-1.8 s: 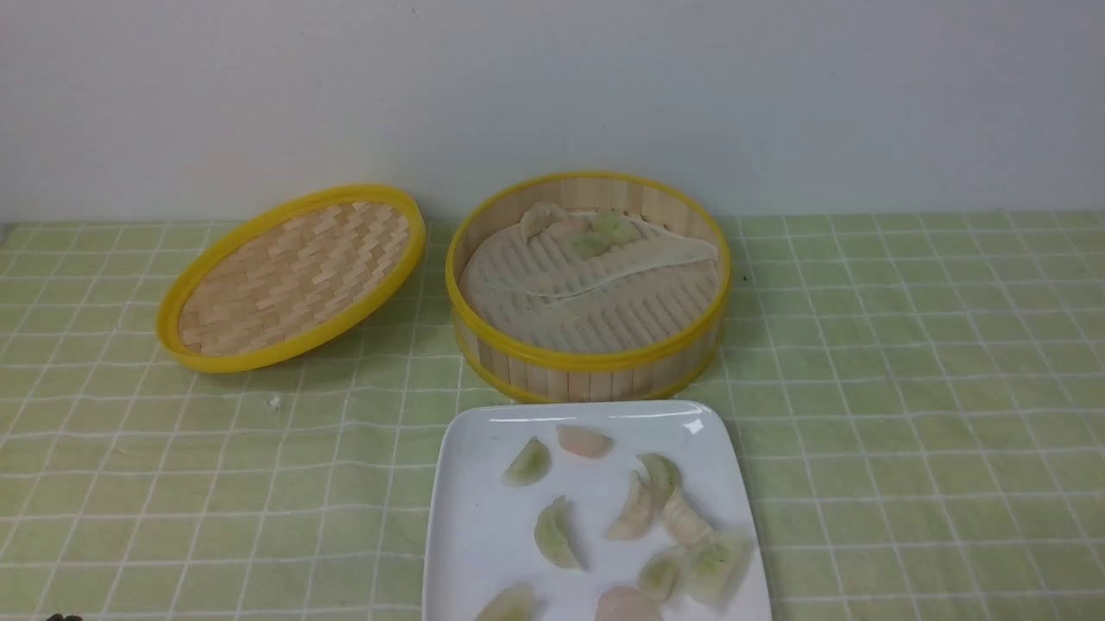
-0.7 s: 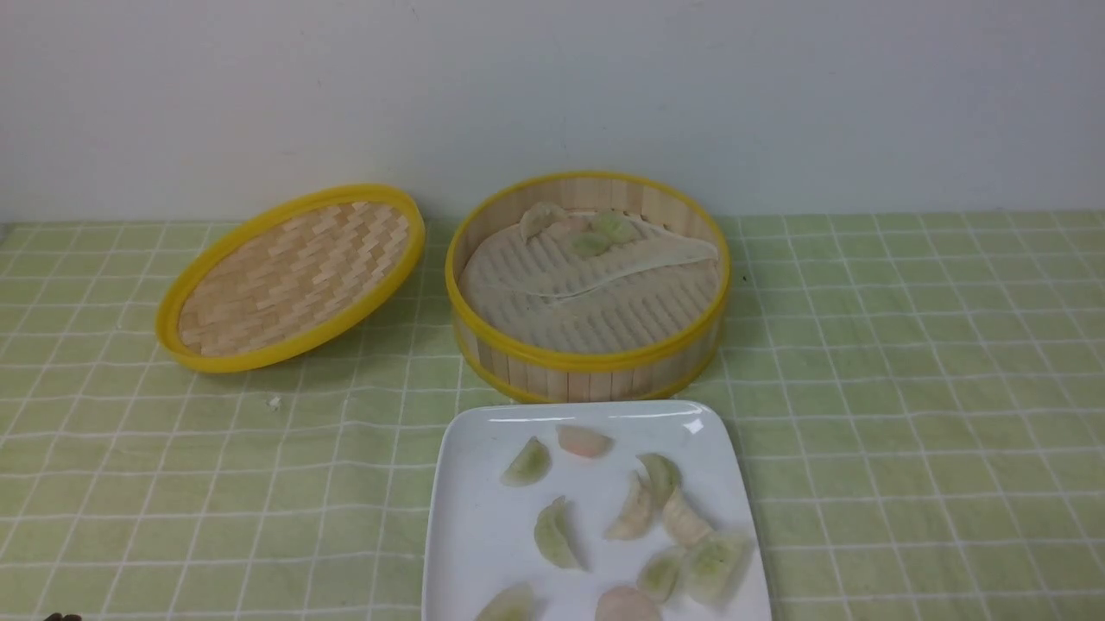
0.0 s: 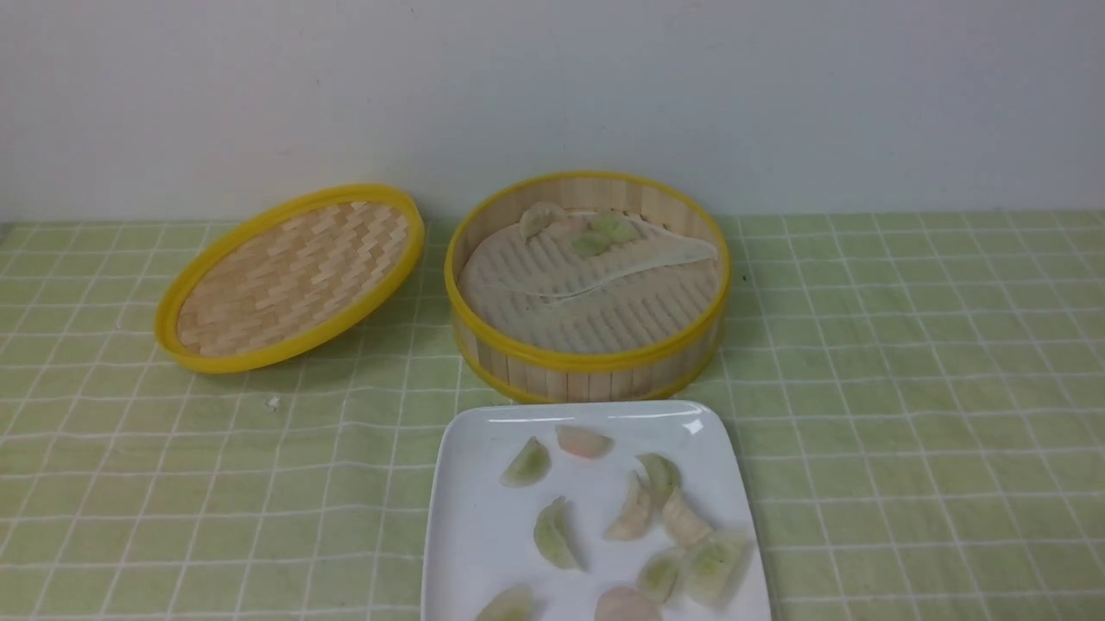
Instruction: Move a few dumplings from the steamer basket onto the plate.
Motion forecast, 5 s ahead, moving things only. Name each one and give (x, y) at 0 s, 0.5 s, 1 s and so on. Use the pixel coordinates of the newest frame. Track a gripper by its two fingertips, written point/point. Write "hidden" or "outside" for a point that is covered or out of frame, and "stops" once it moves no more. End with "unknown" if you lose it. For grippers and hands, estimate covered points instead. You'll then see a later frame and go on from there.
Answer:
cream-white dumpling: (542, 219) (542, 219) (542, 219) (542, 219) (542, 219) hidden hidden (525, 104) (529, 90) (509, 333) (475, 540)
robot's left gripper: outside (34, 287)/(34, 287) (413, 192)/(413, 192) (539, 195)/(539, 195) (520, 213)/(522, 214) (521, 215)/(548, 231) (535, 222)/(547, 228) (508, 175)/(520, 181) (514, 12)/(530, 16) (445, 390)/(462, 400) (456, 551)/(471, 560)

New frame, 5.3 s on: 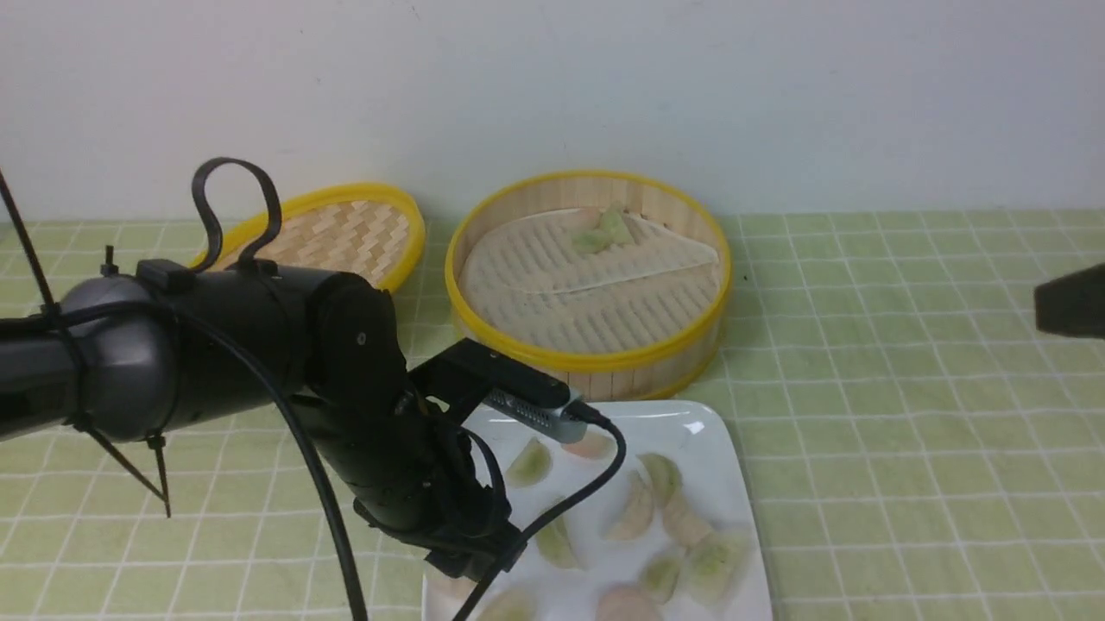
cream-white dumpling: (456, 580) (483, 555) stops
pale green dumpling: (615, 226) (615, 226) (615, 226) (615, 226) (621, 183) (628, 129) (636, 75) (617, 226) (592, 429) (585, 508) (587, 507)
robot's left gripper: (452, 544)/(493, 572) (444, 471)/(447, 474) (251, 393)/(251, 393) outside outside outside outside (2, 348)/(2, 348) (25, 331)/(25, 331) (43, 336)/(43, 336) (116, 284)/(116, 284)
robot's right gripper: (1057, 311)/(1057, 311) (836, 194)/(836, 194) (677, 185)/(697, 181) (632, 216)/(660, 205) (602, 241)/(626, 223) (612, 239)/(615, 237) (638, 77)/(642, 75) (707, 370)/(709, 369) (617, 462)/(630, 453) (664, 374)/(683, 364) outside

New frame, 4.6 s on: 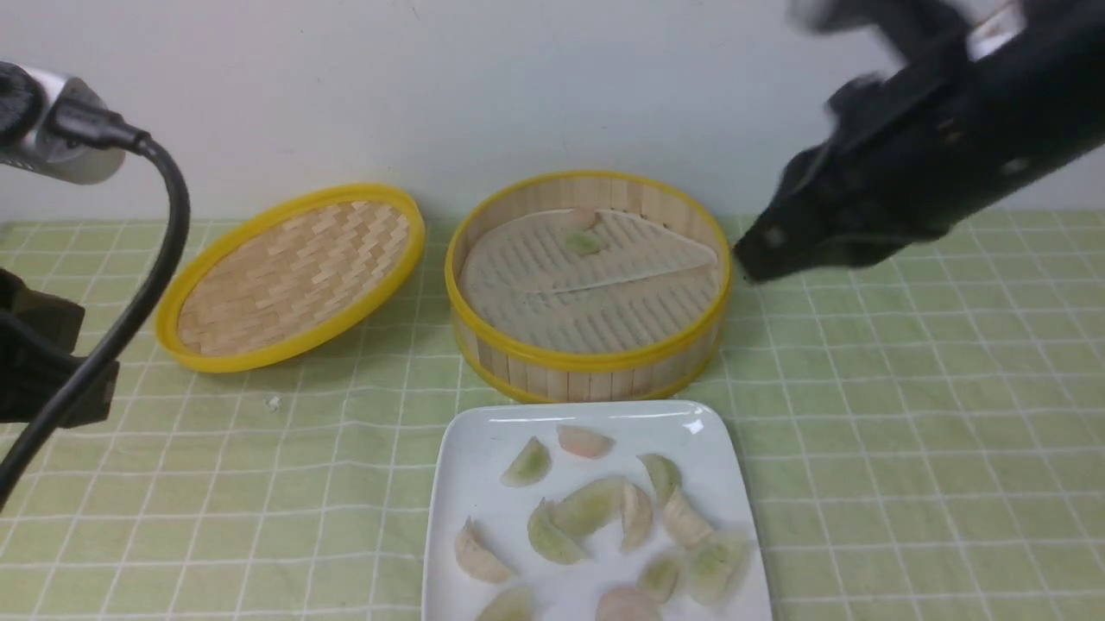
robot's left gripper: (62, 326)/(62, 326) (141, 263)/(141, 263) (178, 268)/(178, 268) (18, 351)/(18, 351) outside outside outside stops
robot's right gripper: (758, 259)/(760, 258) outside outside outside outside outside outside outside outside outside outside

